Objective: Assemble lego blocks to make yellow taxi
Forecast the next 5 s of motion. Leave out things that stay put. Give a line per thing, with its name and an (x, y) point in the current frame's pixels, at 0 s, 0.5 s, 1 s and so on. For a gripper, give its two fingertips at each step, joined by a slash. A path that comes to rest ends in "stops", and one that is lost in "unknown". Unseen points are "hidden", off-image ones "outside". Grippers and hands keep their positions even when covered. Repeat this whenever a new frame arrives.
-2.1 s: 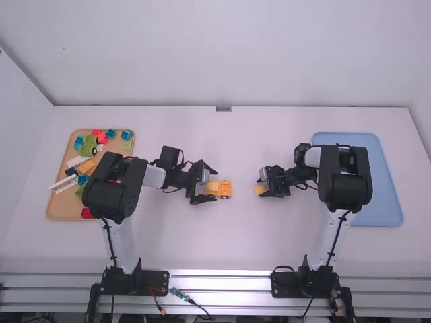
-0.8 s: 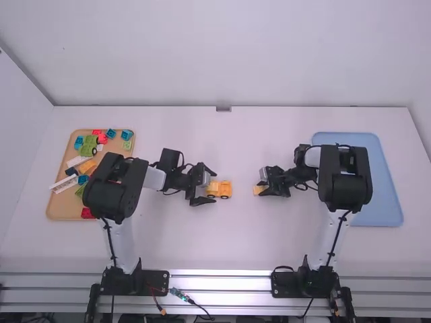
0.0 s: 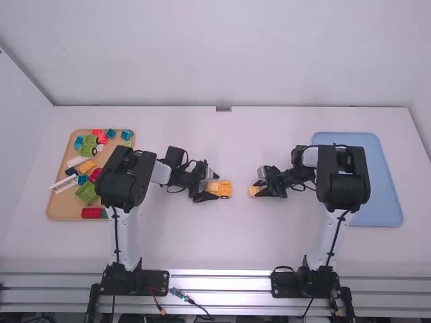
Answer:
small yellow lego brick: (256, 191) (247, 186) (244, 187) (241, 185) (236, 182) (229, 183) (224, 184) stops
robot's right gripper: (255, 194)/(254, 188) (247, 190)/(246, 183) (245, 191)/(244, 185) (239, 186)/(237, 179) (235, 183)/(235, 177) (230, 186)/(231, 180) (227, 187)/(228, 181) (224, 189)/(224, 182) (223, 187)/(223, 181) (222, 188)/(222, 181) (225, 189)/(225, 183)

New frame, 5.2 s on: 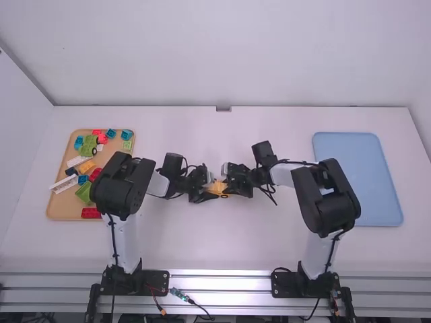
robot's right gripper: (223, 191)/(223, 184) (223, 190)/(223, 184) (223, 191)/(224, 185) (222, 196)/(222, 181) (226, 201)/(226, 176) (225, 180)/(225, 180) (223, 184)/(223, 184) (222, 186)/(222, 186) (221, 188)/(221, 188) (222, 187)/(222, 187) (236, 189)/(241, 164)

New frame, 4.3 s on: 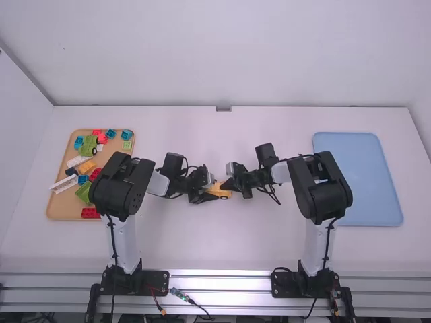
robot's left gripper: (216, 182)/(218, 196) (216, 181)/(218, 196) (216, 178)/(219, 202) (202, 181)/(207, 203) (162, 148)/(175, 170) (97, 138)/(124, 148) (69, 146)/(98, 154) (79, 153)/(102, 159) (71, 156)/(94, 164) (78, 157)/(93, 167) (77, 160)/(91, 172)
robot's right gripper: (221, 188)/(221, 188) (231, 180)/(232, 166) (240, 187)/(245, 163) (241, 186)/(248, 162) (243, 180)/(250, 156) (244, 177)/(252, 152) (244, 175)/(252, 150) (244, 175)/(252, 150) (245, 174)/(254, 150) stops

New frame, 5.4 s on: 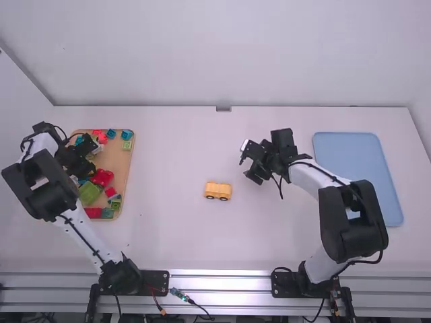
robot's left gripper: (84, 163)/(95, 174) (84, 162)/(95, 172) (74, 160)/(89, 172) (76, 160)/(87, 170) (80, 164)/(89, 173) (83, 163)/(93, 172) (85, 165)/(92, 172) (86, 163)/(94, 170) (86, 166)/(94, 173) (89, 166)/(95, 172) (93, 167)/(97, 171)

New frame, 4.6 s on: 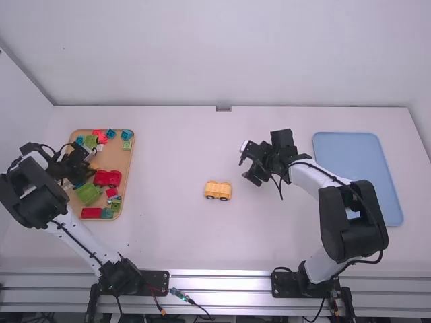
yellow lego block: (91, 168) (90, 167) (90, 167) (89, 166) (89, 165) (89, 165) (90, 165) (91, 165) (89, 159) (104, 142) (127, 138)
robot's left gripper: (89, 165)/(96, 171) (93, 167)/(97, 171) (91, 165)/(96, 170) (88, 163)/(95, 168) (86, 165)/(95, 171) (87, 163)/(94, 168) (89, 164)/(93, 166) (90, 165)/(94, 167) (88, 158)/(93, 161) (107, 144)/(110, 147) (123, 133)/(126, 138)

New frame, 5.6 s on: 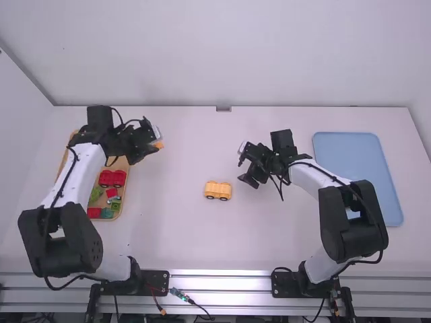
yellow lego block: (156, 145) (182, 158) (195, 162) (203, 172) (207, 178) (209, 182) (212, 185) (211, 186) (210, 190) stops
robot's left gripper: (154, 141)/(157, 148) (180, 157)/(182, 164) (197, 156)/(197, 164) (203, 170)/(203, 176) (206, 174)/(205, 181) (210, 180)/(210, 186) (212, 182)/(212, 188) (211, 182)/(211, 189) (210, 185)/(210, 192) stops
robot's right gripper: (239, 177)/(249, 155) (236, 180)/(245, 157) (231, 194)/(239, 170) (227, 204)/(234, 178) (222, 201)/(227, 176) (217, 201)/(220, 177) (218, 204)/(219, 184) (216, 201)/(218, 184) (218, 201)/(220, 179) (214, 201)/(215, 186) (214, 200)/(215, 186)

